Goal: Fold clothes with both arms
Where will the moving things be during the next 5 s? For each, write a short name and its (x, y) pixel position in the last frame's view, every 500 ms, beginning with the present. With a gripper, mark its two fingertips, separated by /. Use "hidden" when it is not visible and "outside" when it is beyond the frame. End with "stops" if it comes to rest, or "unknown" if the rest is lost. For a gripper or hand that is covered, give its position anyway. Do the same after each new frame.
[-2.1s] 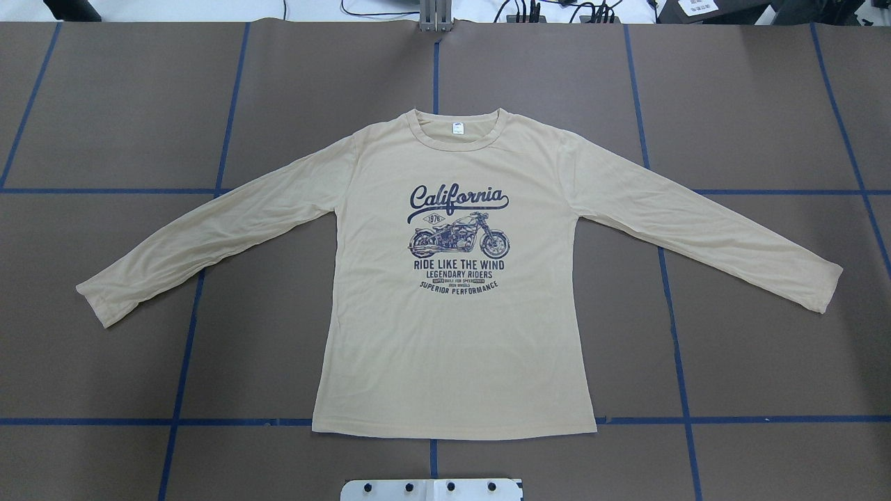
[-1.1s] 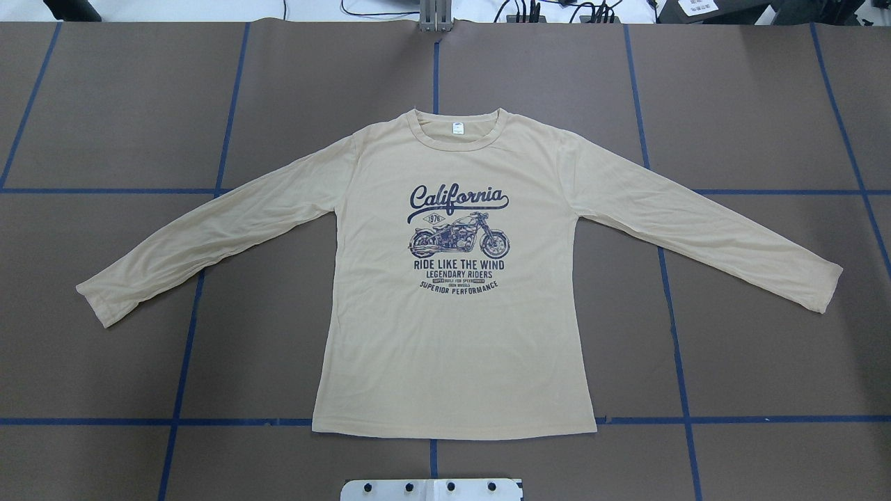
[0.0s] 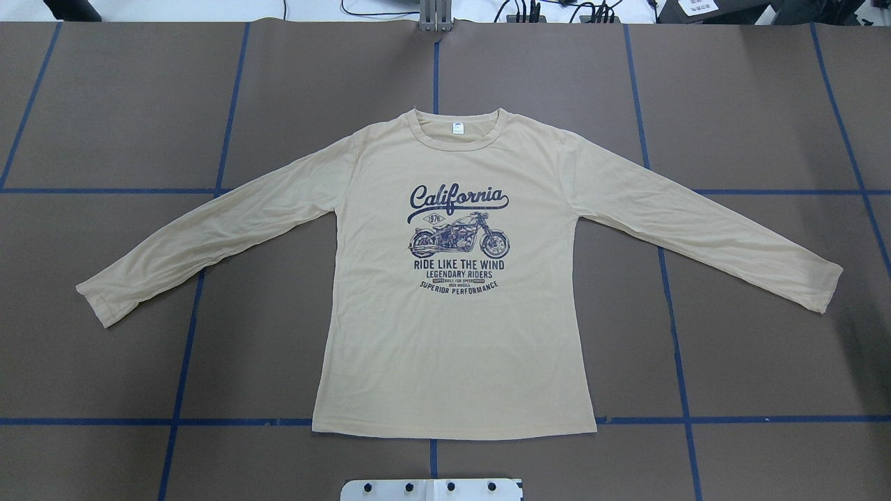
cream long-sleeved shirt: (455, 269) (455, 269) (455, 269) (455, 269) (455, 269) (455, 269) (455, 269) (455, 269) (455, 268) (448, 268) (434, 269)
robot's right gripper: outside (852, 249)/outside (833, 237)/(876, 245) (820, 241)/(860, 247) (819, 252)/(856, 259) (818, 258)/(852, 264) (820, 263)/(851, 268) (825, 265)/(842, 268) (825, 260)/(826, 261) (765, 212)/(765, 212) (599, 130)/(599, 130)

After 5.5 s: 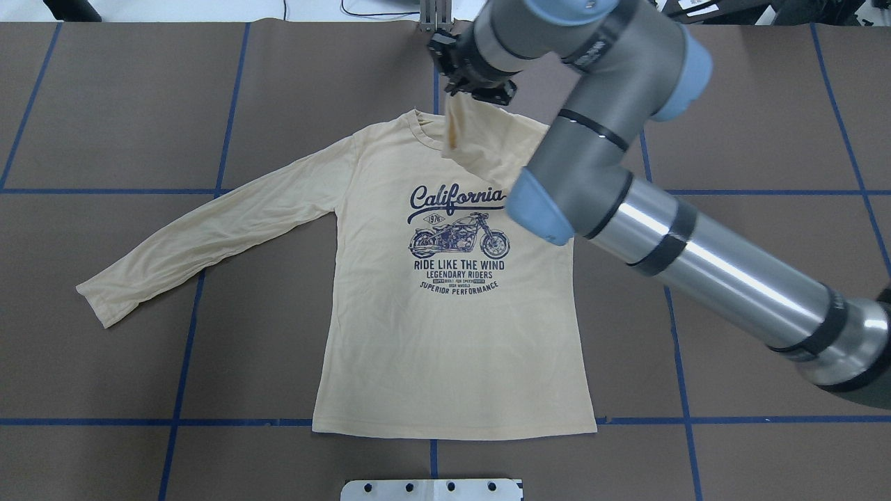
robot's left gripper: outside outside outside outside outside/(21, 263) outside/(28, 274) (6, 279)/(48, 284) (42, 279)/(82, 283) (68, 285)/(101, 289) (73, 290)/(101, 294) (80, 290)/(100, 293)
robot's right gripper: (447, 90)/(448, 90) (334, 119)/(335, 120) (293, 121)/(311, 131) (297, 97)/(342, 129) (401, 120)/(442, 152) (445, 142)/(485, 173) (508, 151)/(550, 180) (531, 155)/(573, 183) (544, 159)/(586, 187) stops

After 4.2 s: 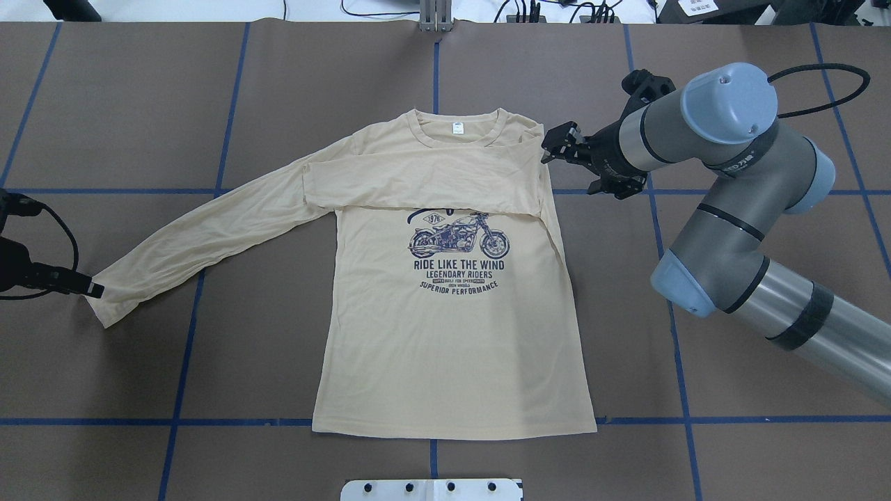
cream long-sleeved shirt: (414, 274) (414, 274) (414, 274) (414, 274) (415, 274) (425, 274) (437, 274) (445, 275) stops
robot's left gripper: (73, 289)/(102, 293) (76, 290)/(101, 294) (80, 291)/(100, 293) (88, 293)/(91, 293) (96, 288)/(96, 289) (151, 245)/(151, 245) (284, 145)/(284, 144) (402, 77)/(403, 77) (499, 82)/(500, 82) (541, 100)/(542, 99) (556, 112)/(560, 108)
robot's right gripper: (545, 160)/(587, 188) (545, 160)/(587, 188) (545, 159)/(587, 187) (545, 159)/(587, 187) (548, 160)/(590, 189) (583, 162)/(625, 190) (642, 164)/(686, 188) (682, 176)/(727, 195) (694, 177)/(739, 195) (700, 179)/(746, 197) (711, 187)/(756, 205)

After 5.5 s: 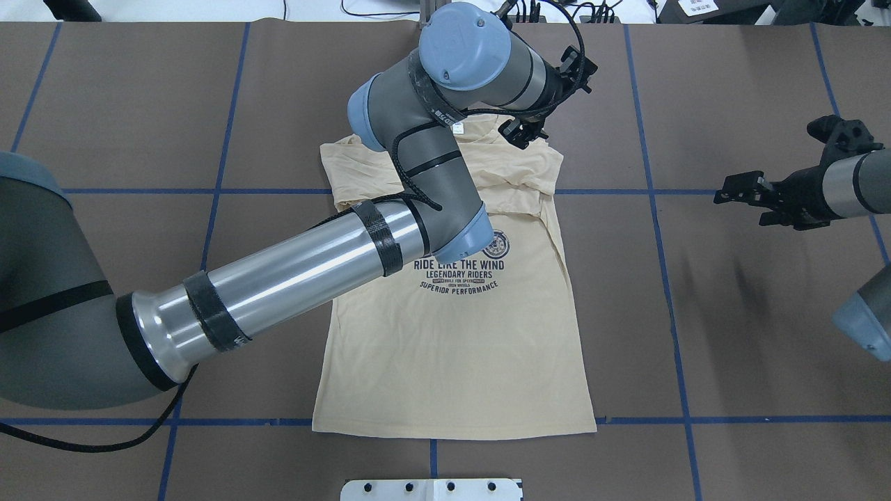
robot's left gripper: (546, 132)/(583, 93) (497, 156)/(540, 112) (408, 193)/(452, 158) (386, 201)/(430, 169) (384, 198)/(427, 166) (380, 198)/(423, 166) (379, 200)/(422, 168) (385, 215)/(427, 181) (357, 333)/(407, 306) (313, 394)/(366, 372) (294, 415)/(345, 395)
robot's right gripper: (713, 199)/(755, 220) (642, 229)/(680, 261) (560, 311)/(597, 351) (562, 395)/(599, 434) (572, 404)/(605, 438) (573, 409)/(598, 433) (588, 418)/(589, 419) stops

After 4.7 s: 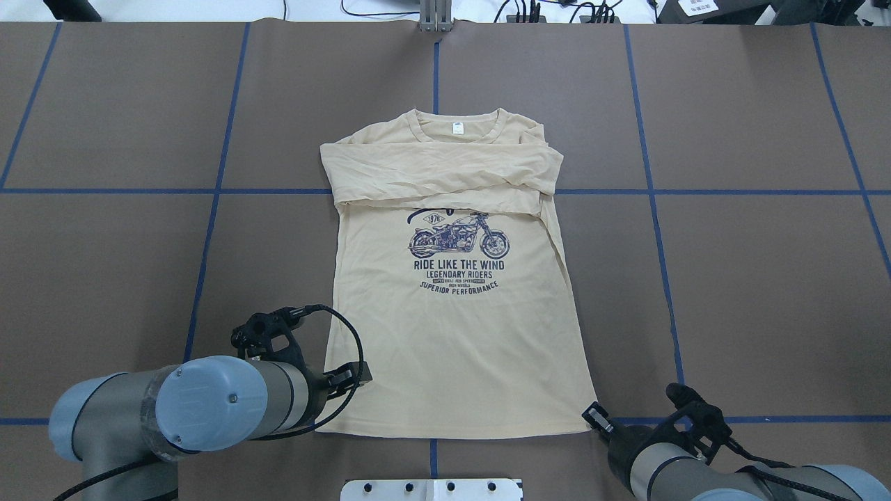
cream long-sleeved shirt: (451, 278) (451, 278) (451, 278) (451, 278) (451, 278) (451, 279) (451, 281) (451, 304) (448, 315) (447, 290) (446, 256)
robot's left gripper: (307, 401)/(360, 379) (291, 418)/(341, 399) (295, 425)/(335, 410) (304, 427)/(333, 416) (306, 430)/(332, 420) (321, 426)/(321, 426) (325, 434)/(325, 434) (321, 455)/(322, 455) (296, 459)/(296, 459) (300, 387)/(301, 387) (317, 283)/(317, 283)
robot's right gripper: (594, 418)/(595, 419) (593, 418)/(595, 419) (593, 419)/(594, 420) (593, 419)/(594, 420) (593, 420)/(594, 421) (593, 420)/(594, 421) (591, 420)/(592, 421) (589, 451)/(590, 452) (584, 464)/(585, 465) (590, 396)/(591, 397) (575, 289)/(576, 290)

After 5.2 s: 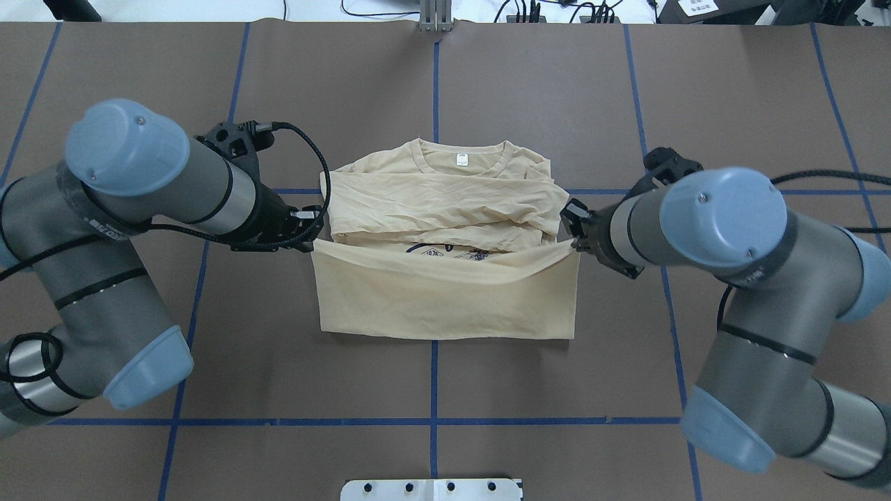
cream long-sleeved shirt: (445, 242) (445, 229) (445, 221) stops
robot's left gripper: (310, 248)/(310, 248) (302, 191)/(302, 191) (318, 165)/(318, 165) (324, 148)/(324, 148) (324, 146)/(325, 146) (314, 137)/(329, 133) (309, 134)/(328, 128) (296, 141)/(315, 135) stops
robot's right gripper: (577, 246)/(578, 247) (580, 173)/(581, 174) (559, 149)/(560, 149) (558, 152)/(559, 152) (555, 152)/(557, 153) (532, 130)/(563, 153) (559, 154)/(592, 191) (566, 187)/(588, 233) (548, 230)/(569, 275) (545, 247)/(568, 291) (547, 257)/(564, 289)

